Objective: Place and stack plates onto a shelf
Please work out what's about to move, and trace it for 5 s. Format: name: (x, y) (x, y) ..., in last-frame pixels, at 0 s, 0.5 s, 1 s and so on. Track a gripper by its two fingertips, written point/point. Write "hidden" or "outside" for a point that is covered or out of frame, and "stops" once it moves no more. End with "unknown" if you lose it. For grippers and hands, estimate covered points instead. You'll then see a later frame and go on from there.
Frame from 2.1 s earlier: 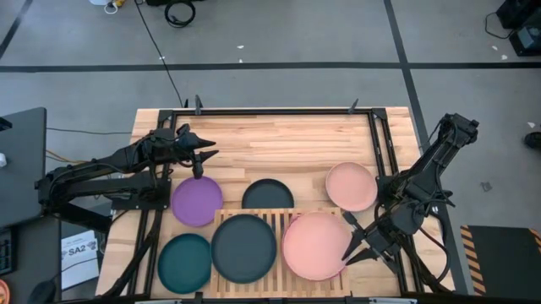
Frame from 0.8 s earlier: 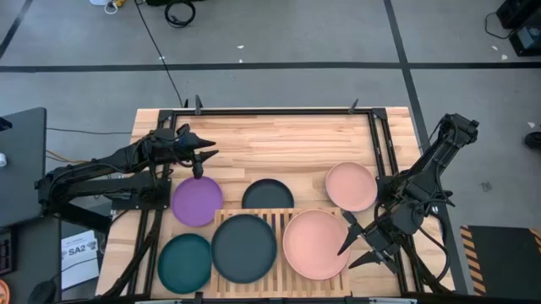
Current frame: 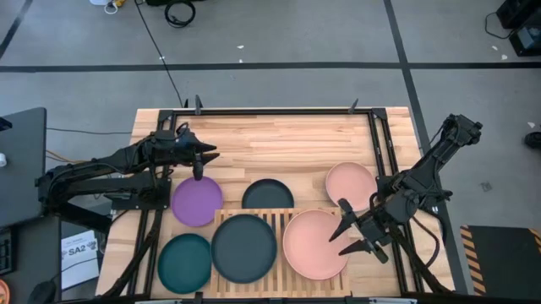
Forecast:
teal plate: (184, 263) (184, 263) (184, 263) (184, 263) (184, 263) (184, 263) (184, 263) (182, 267) (180, 272) (175, 275) (172, 275)
robot's left gripper: (217, 148)/(220, 154) (211, 186)/(212, 190) (183, 216)/(186, 220) (174, 224)/(178, 229) (173, 233)/(176, 239) (174, 236)/(177, 242) (175, 239)/(177, 242) (174, 242)/(174, 243) (172, 249)/(172, 249) (163, 252)/(163, 252) (162, 254)/(162, 254)
robot's right gripper: (338, 254)/(330, 241) (338, 244)/(330, 231) (334, 239)/(326, 226) stops

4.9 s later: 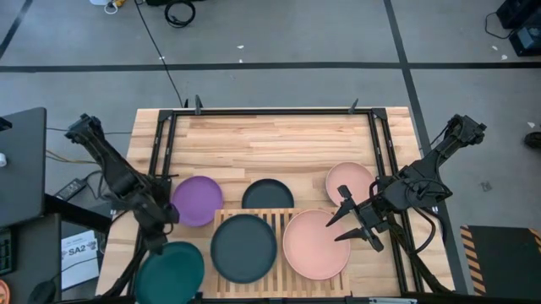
teal plate: (170, 276) (181, 271) (211, 242) (227, 220) (230, 226) (233, 232) (234, 236) (234, 239) (239, 243) (241, 246) (243, 248)
robot's left gripper: (160, 254)/(160, 255) (173, 254)/(173, 254) (196, 234)/(196, 234) (210, 218)/(210, 218) (215, 228)/(215, 228) stops

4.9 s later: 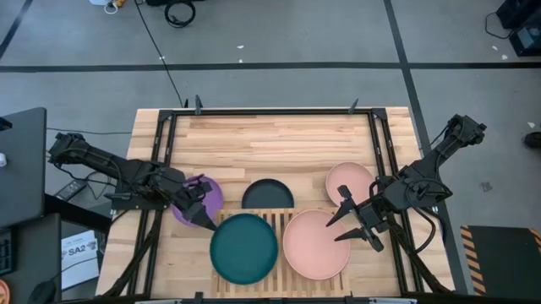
robot's left gripper: (215, 228)/(216, 230) (215, 219)/(213, 221) (225, 193)/(223, 197) (230, 160)/(230, 164) (242, 155)/(243, 158) (244, 162)/(246, 165) (245, 174)/(247, 177) (246, 180)/(248, 184) (246, 182)/(248, 186) (245, 181)/(248, 185) (245, 188)/(248, 192)
robot's right gripper: (334, 240)/(326, 226) (334, 240)/(326, 226) (334, 240)/(326, 226) (333, 239)/(326, 226) (325, 227)/(319, 213) stops

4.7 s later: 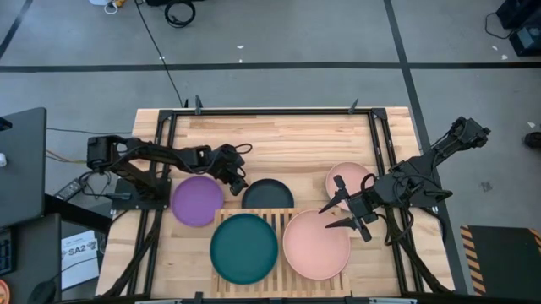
dark gray plate: (268, 201) (267, 200) (267, 200) (266, 200) (265, 200) (259, 206) (261, 197) (270, 175) (279, 150) (281, 144) (282, 142)
robot's left gripper: (245, 182)/(248, 186) (246, 190)/(248, 195) (245, 190)/(248, 194) (245, 190)/(248, 194) (245, 191)/(248, 194) (246, 192)/(247, 192) (246, 184)/(246, 185) (257, 164)/(257, 165) (261, 142)/(261, 142) (260, 135)/(260, 135) (262, 136)/(262, 136)
robot's right gripper: (325, 226)/(319, 214) (325, 227)/(319, 214) (325, 227)/(319, 214) (325, 227)/(319, 214) (325, 227)/(319, 214) (325, 227)/(319, 214) (317, 212)/(314, 198) (305, 165)/(308, 153) (302, 144)/(307, 133) (300, 138)/(306, 128) (300, 132)/(306, 123)

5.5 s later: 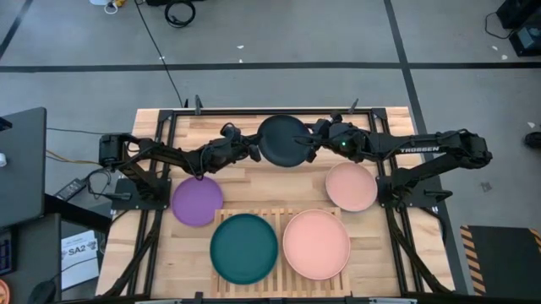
dark gray plate: (283, 140) (287, 141) (289, 139) (300, 114) (291, 117) (274, 159) (257, 223) (252, 236) (246, 248) stops
robot's left gripper: (262, 136)/(263, 136) (263, 137)/(265, 138) (262, 135)/(266, 138) (262, 136)/(266, 139) (255, 138)/(259, 143) (230, 140)/(234, 145) (219, 144)/(223, 149) stops
robot's right gripper: (302, 128)/(305, 124) (305, 124)/(305, 124) (307, 120)/(307, 120) (320, 100)/(320, 100) (312, 100)/(312, 100) (288, 132)/(288, 132) (257, 189)/(257, 189) (242, 217)/(242, 217) stops

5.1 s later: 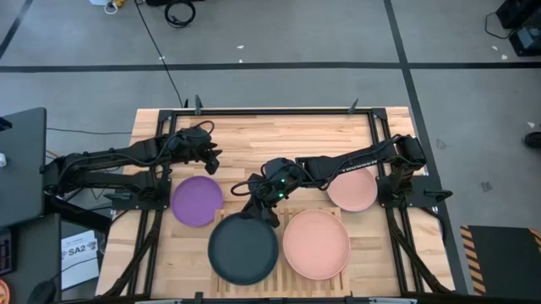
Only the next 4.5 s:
robot's left gripper: (218, 145)/(222, 151) (218, 145)/(222, 151) (218, 145)/(222, 151) (216, 146)/(221, 152) (215, 148)/(220, 153) (206, 154)/(210, 160) (203, 155)/(208, 160) (206, 163)/(210, 168) (209, 169)/(211, 175) (210, 172)/(211, 178)
robot's right gripper: (242, 218)/(242, 215) (244, 222)/(242, 215) (245, 212)/(242, 204) (244, 191)/(241, 184) (270, 174)/(269, 164) (294, 174)/(293, 163) (306, 179)/(305, 169) stops

